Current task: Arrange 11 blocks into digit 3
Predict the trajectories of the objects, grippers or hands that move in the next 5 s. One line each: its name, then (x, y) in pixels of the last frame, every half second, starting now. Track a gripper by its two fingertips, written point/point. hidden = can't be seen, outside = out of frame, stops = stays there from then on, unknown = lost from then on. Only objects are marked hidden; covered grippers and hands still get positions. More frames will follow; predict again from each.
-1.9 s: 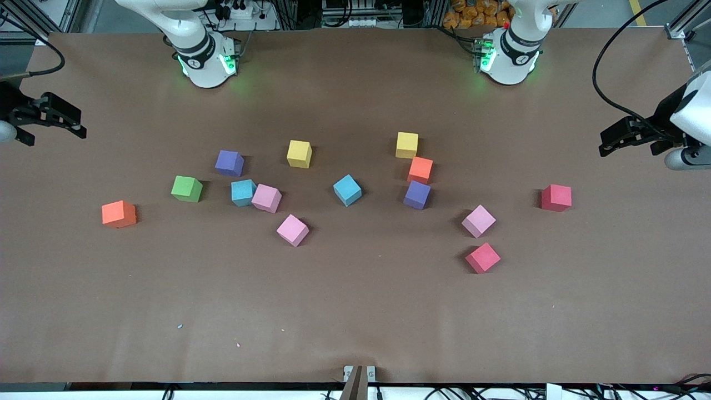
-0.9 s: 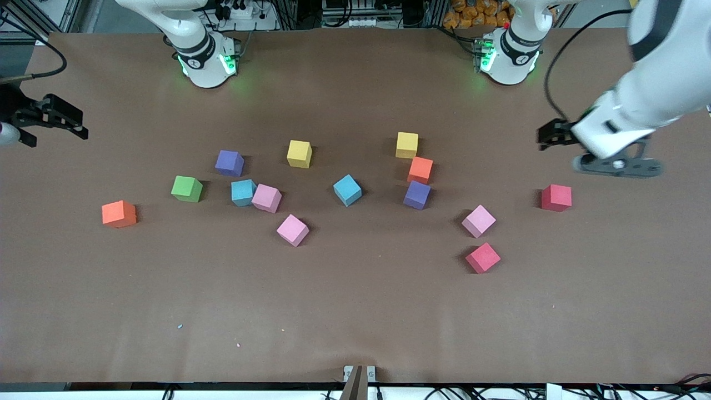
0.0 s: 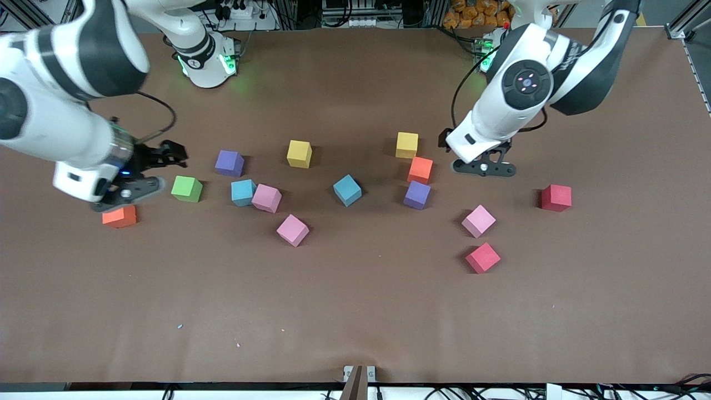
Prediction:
yellow block: (407, 146) (407, 146) (407, 146) (407, 146) (407, 146) (407, 146) (407, 146) (402, 145) (379, 140) (369, 140) (364, 140)
robot's left gripper: (448, 150)/(484, 153) (429, 150)/(463, 150) (414, 147)/(445, 147) (405, 144)/(435, 144) (392, 142)/(420, 142) (391, 143)/(419, 146) (392, 143)/(419, 146) (394, 143)/(412, 145) (369, 140)/(386, 143) (358, 142)/(373, 143) (356, 140)/(371, 141)
robot's right gripper: (150, 179)/(187, 164) (204, 185)/(234, 164) (238, 191)/(260, 166) (248, 200)/(264, 173) (257, 205)/(271, 179) (259, 205)/(272, 180) (261, 209)/(274, 184) (262, 209)/(274, 184) (264, 208)/(271, 192) (261, 211)/(268, 194) (256, 205)/(263, 187)

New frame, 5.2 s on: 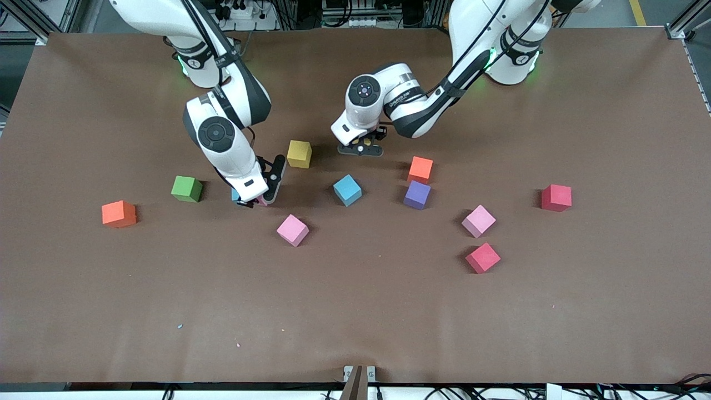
pink block: (260, 193) (259, 188) (259, 186) (262, 183) (277, 171) (292, 162) (315, 149) (332, 139) (337, 138) stops
robot's left gripper: (354, 139)/(369, 140) (353, 139)/(368, 140) (350, 139)/(373, 140) (348, 141)/(375, 141) (357, 147)/(386, 142) (405, 175)/(433, 161) (404, 175)/(433, 170) (404, 167)/(431, 169) (409, 165)/(431, 170) (414, 167)/(431, 171) (424, 169)/(440, 169)
robot's right gripper: (254, 201)/(260, 183) (252, 194)/(258, 175) (252, 192)/(257, 174) (253, 190)/(258, 171) (272, 178)/(277, 159) (288, 168)/(293, 150) (316, 153)/(318, 135) (332, 145)/(335, 128) (337, 145)/(339, 129) stops

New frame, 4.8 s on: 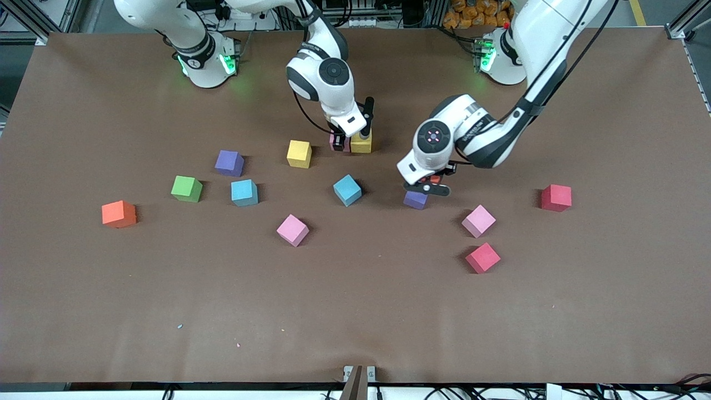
orange block: (429, 173) (433, 167) (427, 161) (417, 156) (406, 152) (395, 148) (389, 143) (384, 140) stops
robot's left gripper: (422, 170)/(438, 173) (426, 165)/(443, 160) (422, 163)/(434, 151) (404, 158)/(410, 142) (395, 156)/(397, 140) (391, 153)/(392, 138) (386, 149)/(386, 134) (380, 145)/(382, 130) stops
robot's right gripper: (340, 148)/(343, 132) (340, 150)/(343, 128) (334, 140)/(339, 115) (320, 171)/(333, 145) (333, 195)/(351, 171) (338, 203)/(355, 181) (343, 201)/(361, 179) (339, 203)/(356, 183) (335, 209)/(349, 197) (339, 199)/(354, 195) (331, 189)/(347, 186)

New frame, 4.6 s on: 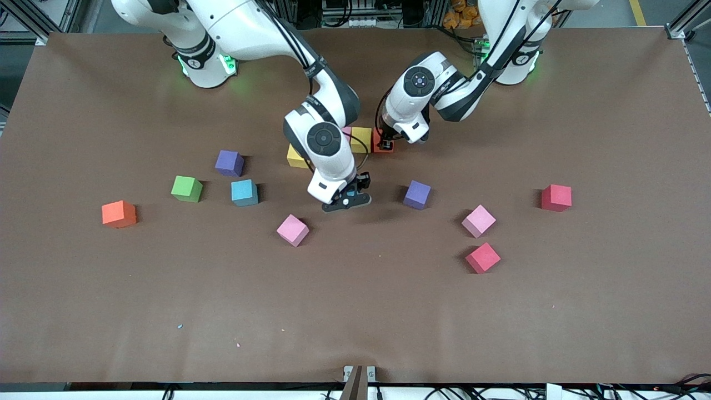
teal block: (345, 188) (343, 176) (340, 165) (338, 163) stops
robot's left gripper: (380, 146)/(381, 132) (380, 147)/(380, 133) (380, 147)/(380, 134) (379, 147)/(379, 134) (378, 147)/(378, 134) (378, 151)/(380, 125) (383, 148)/(385, 122) (397, 160)/(398, 133) (416, 181)/(417, 153) (424, 209)/(425, 181) (421, 212)/(424, 185)
robot's right gripper: (341, 195)/(357, 191) (327, 186)/(343, 184) (333, 175)/(349, 174) (331, 169)/(347, 169) (329, 167)/(344, 167) (332, 164)/(347, 164) (332, 163)/(347, 163) (331, 163)/(346, 163) (327, 161)/(348, 162) (318, 163)/(347, 163) (292, 166)/(321, 166)

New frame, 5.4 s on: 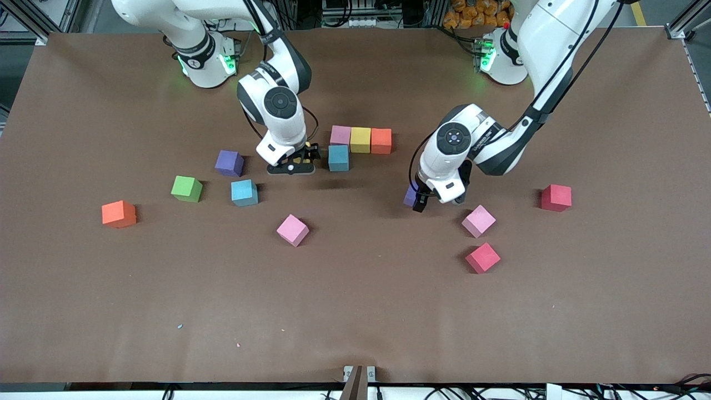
yellow block: (299, 154) (299, 154) (299, 154) (303, 154) (310, 160) (323, 173) (335, 186) (339, 183) stops
purple block: (417, 194) (417, 195) (419, 199) (425, 210) (430, 216) (432, 221) stops
robot's left gripper: (417, 206)/(424, 180) (413, 201)/(423, 177) (418, 205)/(423, 190) (425, 217)/(429, 201) (431, 222)/(434, 206) (435, 230)/(436, 213) stops
robot's right gripper: (281, 162)/(309, 161) (278, 160)/(306, 159) (284, 154)/(308, 153) (293, 153)/(310, 152) (296, 157)/(314, 156) (315, 172)/(331, 171) (324, 182)/(340, 182) (329, 181)/(344, 180) (330, 178)/(345, 177) (330, 178)/(346, 177) (325, 176)/(352, 173)

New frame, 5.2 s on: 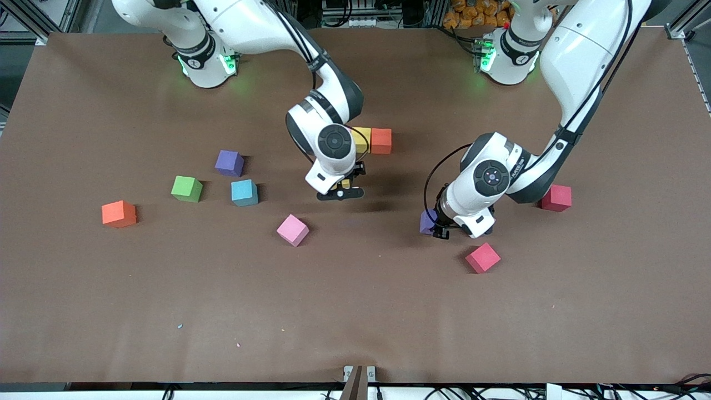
purple block: (432, 222) (432, 224) (430, 223) (409, 209) (387, 194) (374, 181) (369, 175) (367, 178) (365, 179) stops
pink block: (292, 230) (292, 230) (292, 230) hidden hidden hidden hidden (292, 230) (301, 228) (309, 227) (317, 226)
robot's left gripper: (434, 230)/(435, 214) (434, 232)/(435, 215) (433, 231)/(434, 214) (419, 222)/(420, 206) (389, 201)/(389, 185) (376, 187)/(373, 171) (370, 181)/(368, 166) (368, 185)/(366, 170) (364, 184)/(363, 169) stops
robot's right gripper: (324, 177)/(353, 174) (304, 202)/(333, 192) (291, 230)/(313, 209) (281, 247)/(301, 224) (283, 248)/(302, 225) (286, 248)/(305, 225) (284, 248)/(303, 225) (280, 245)/(297, 224) (290, 238)/(304, 224) (307, 228)/(324, 218) (303, 230)/(323, 224)

